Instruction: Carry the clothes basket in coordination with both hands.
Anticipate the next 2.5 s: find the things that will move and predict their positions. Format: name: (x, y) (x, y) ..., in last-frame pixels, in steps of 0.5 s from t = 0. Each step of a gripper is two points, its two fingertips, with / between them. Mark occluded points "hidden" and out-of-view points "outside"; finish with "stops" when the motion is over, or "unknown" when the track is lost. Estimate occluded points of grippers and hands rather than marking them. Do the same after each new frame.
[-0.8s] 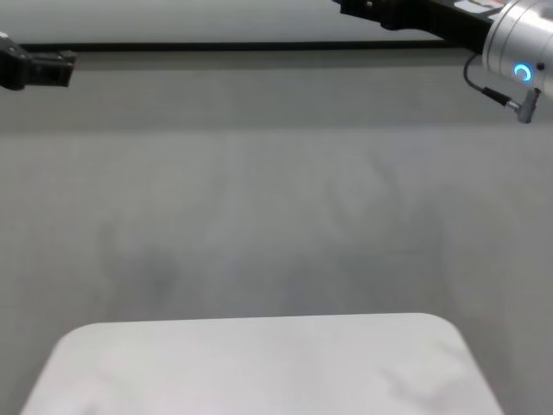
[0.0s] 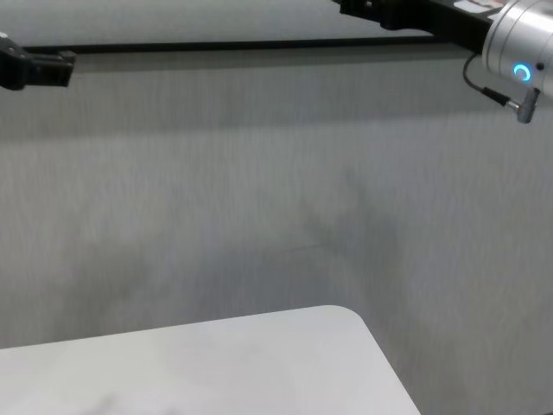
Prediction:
robot's left gripper: outside/(68, 32) outside/(68, 32) outside/(68, 32) (9, 40)/(81, 81) (43, 157)/(106, 195) (67, 223)/(127, 258)
robot's right gripper: outside outside outside (324, 11)/outside (309, 114)/(361, 99) (306, 197)/(355, 181)

